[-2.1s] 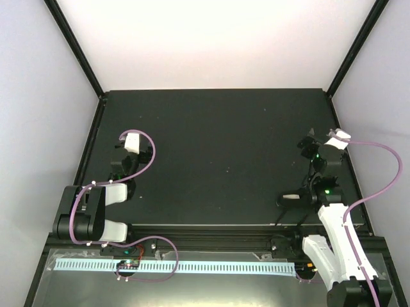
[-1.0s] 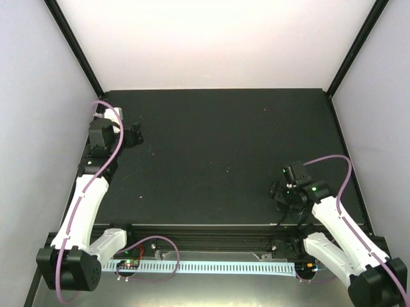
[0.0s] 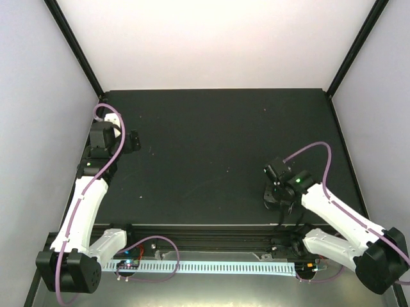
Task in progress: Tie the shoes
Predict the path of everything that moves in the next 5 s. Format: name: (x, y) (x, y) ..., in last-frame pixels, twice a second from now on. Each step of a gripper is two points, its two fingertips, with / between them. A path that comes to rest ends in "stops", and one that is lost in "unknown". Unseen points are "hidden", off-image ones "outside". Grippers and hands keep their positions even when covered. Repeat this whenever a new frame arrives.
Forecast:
black lace-up shoe: (292, 195) (252, 133) (232, 161) (211, 190) (206, 196) stops
robot's left gripper: (109, 136)/(135, 133) (108, 137)/(134, 133) (110, 137)/(136, 133) (112, 136)/(137, 134) (120, 138)/(145, 136) (152, 172)/(171, 168) (137, 143)/(156, 138) (130, 151)/(147, 142) (132, 152)/(149, 143) (145, 153)/(163, 148) (170, 178)/(181, 175)
robot's right gripper: (271, 195)/(272, 196) (234, 131)/(235, 131) (223, 185)/(224, 184) (205, 206)/(206, 205) (205, 198)/(221, 184) (210, 177)/(227, 173) (179, 193)/(186, 187) (179, 194)/(185, 189) (188, 195)/(192, 191) (192, 191)/(192, 191) (201, 189)/(202, 189)

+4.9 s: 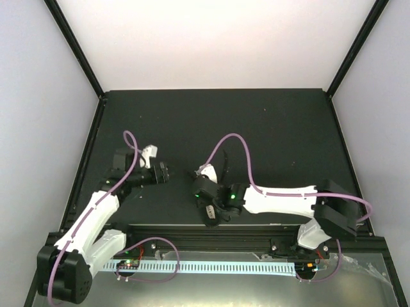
robot's left gripper: (166, 173)/(178, 170) (191, 195)/(199, 191) (194, 195)/(202, 189) (195, 197)/(204, 191) (198, 197)/(203, 193) (198, 197)/(202, 194) (194, 201)/(203, 196) (198, 202)/(205, 196) (200, 199)/(203, 196) (200, 196)/(200, 196) (196, 189)/(196, 189)
robot's right gripper: (200, 189)/(200, 189) (208, 193)/(208, 193) (202, 202)/(203, 202) (200, 204)/(201, 203) (199, 206)/(199, 206) (198, 207)/(199, 207) (199, 205)/(199, 205) (197, 205)/(198, 205) (196, 207)/(197, 206) (198, 207)/(202, 204) (222, 180)/(240, 176)

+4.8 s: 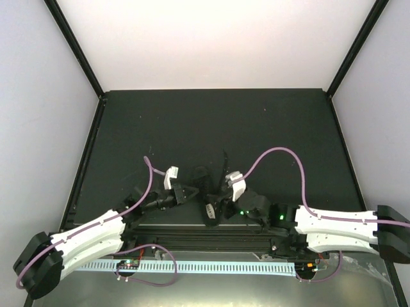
robot's left gripper: (198, 191)/(198, 191) (196, 190)/(196, 190) (198, 192)/(198, 192) (199, 193)/(199, 193) (202, 189)/(203, 190) (206, 186)/(208, 187) (207, 184)/(210, 186) (209, 182)/(212, 185) (209, 178)/(213, 181) (211, 178)/(211, 179) (206, 179)/(210, 181)
robot's right gripper: (207, 197)/(223, 188) (227, 167)/(241, 166) (221, 169)/(231, 168) (224, 170)/(226, 169) (223, 158)/(223, 157) (212, 154)/(212, 154) (209, 155)/(209, 155) (207, 156)/(208, 156) (205, 158)/(206, 158) stops

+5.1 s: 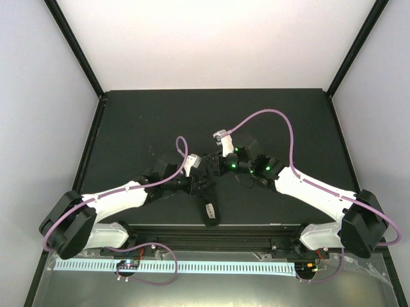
robot's left gripper: (205, 180)/(210, 183) (210, 183)/(217, 186) (212, 186)/(213, 186) (207, 189)/(207, 189) (201, 189)/(202, 190) stops
robot's right gripper: (204, 159)/(204, 159) (204, 158)/(205, 158) (205, 158)/(205, 158) (196, 157)/(196, 157) (189, 160)/(205, 156) (204, 181)/(213, 178) (202, 181)/(207, 179) (212, 175)/(212, 175) (212, 208)/(217, 206) (218, 195)/(232, 190) (217, 197)/(228, 191)

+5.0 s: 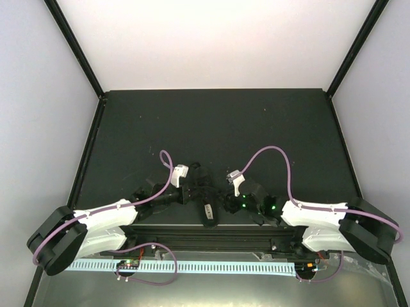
robot's right gripper: (217, 196)/(227, 191) (218, 189)/(218, 189) (211, 198)/(211, 197) (198, 216)/(200, 214) (212, 200)/(223, 191) (206, 201)/(213, 196) (201, 198)/(202, 198) (196, 204)/(197, 203) (205, 198)/(217, 188) (206, 200)/(211, 194) (199, 198)/(203, 193)

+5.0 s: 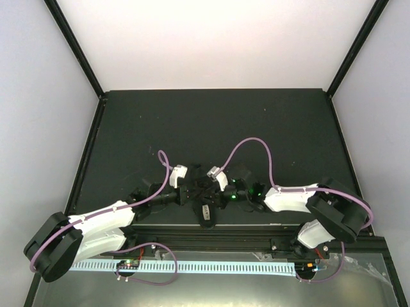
robot's left gripper: (200, 189)/(200, 189) (200, 189)/(200, 189) (196, 187)/(201, 189) (179, 186)/(185, 187) (185, 189)/(191, 191) (192, 190)/(196, 192) (196, 189)/(198, 191) (197, 191)/(199, 192) (197, 192)/(199, 194) (197, 194)/(200, 196) (201, 195)/(202, 196)

